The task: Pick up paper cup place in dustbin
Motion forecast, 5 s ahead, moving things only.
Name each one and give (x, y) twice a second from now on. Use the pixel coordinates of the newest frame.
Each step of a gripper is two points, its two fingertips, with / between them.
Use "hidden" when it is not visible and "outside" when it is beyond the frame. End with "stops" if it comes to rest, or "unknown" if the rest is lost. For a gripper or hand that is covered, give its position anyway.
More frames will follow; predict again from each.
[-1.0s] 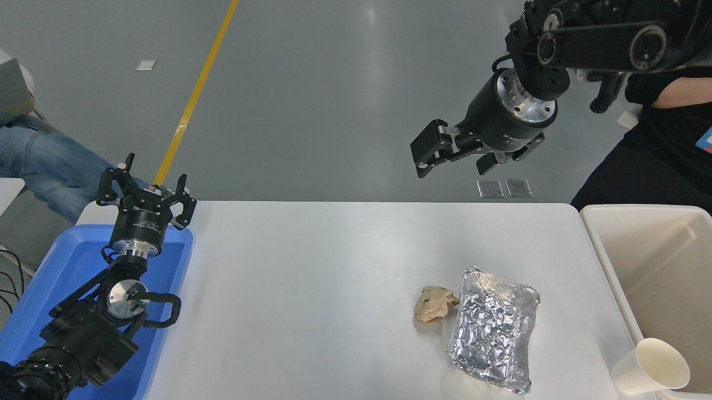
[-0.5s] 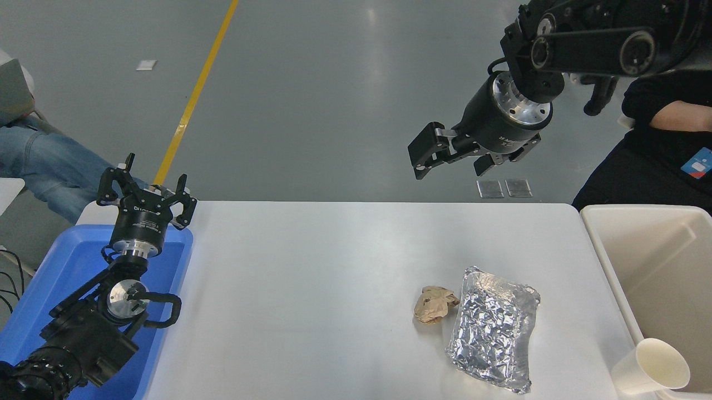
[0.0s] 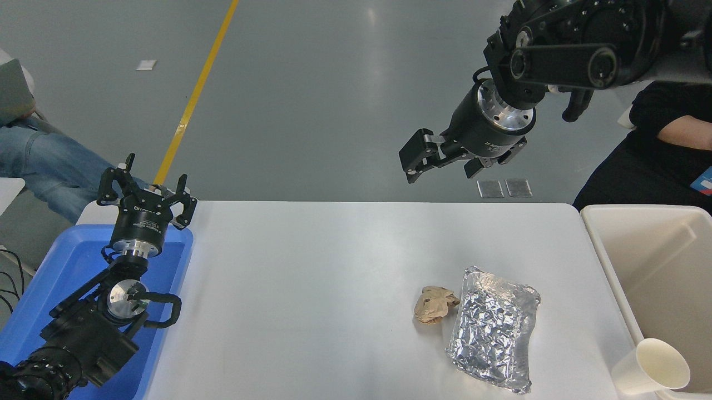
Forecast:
white paper cup: (651, 368) (651, 368) (651, 368) (651, 368) (651, 368) (651, 368) (651, 368) (652, 367) (638, 345) (604, 258) (556, 168)
robot's right gripper: (411, 176)/(465, 173) (424, 175)/(477, 173) (532, 176)/(585, 179) (656, 220)/outside outside (691, 351)/outside (677, 366)/outside (679, 375)/(703, 386) (658, 359)/(658, 359) (632, 272)/(632, 272) (572, 167)/(572, 167)

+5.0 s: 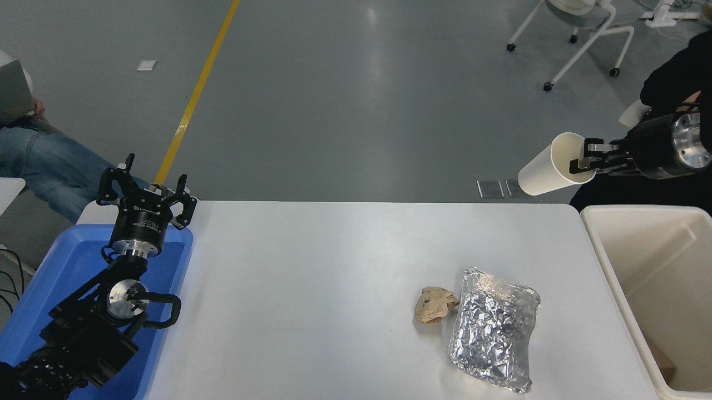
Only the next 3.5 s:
white paper cup: (555, 166) (561, 128) (636, 129) (668, 193) (676, 261) hidden hidden hidden
robot's right gripper: (572, 166)/(572, 166) (588, 129)/(588, 129) (654, 140)/(654, 140) (682, 206)/(682, 206) (675, 261)/outside (668, 258)/(703, 292) (583, 159)/(619, 181) (469, 159)/(508, 176)

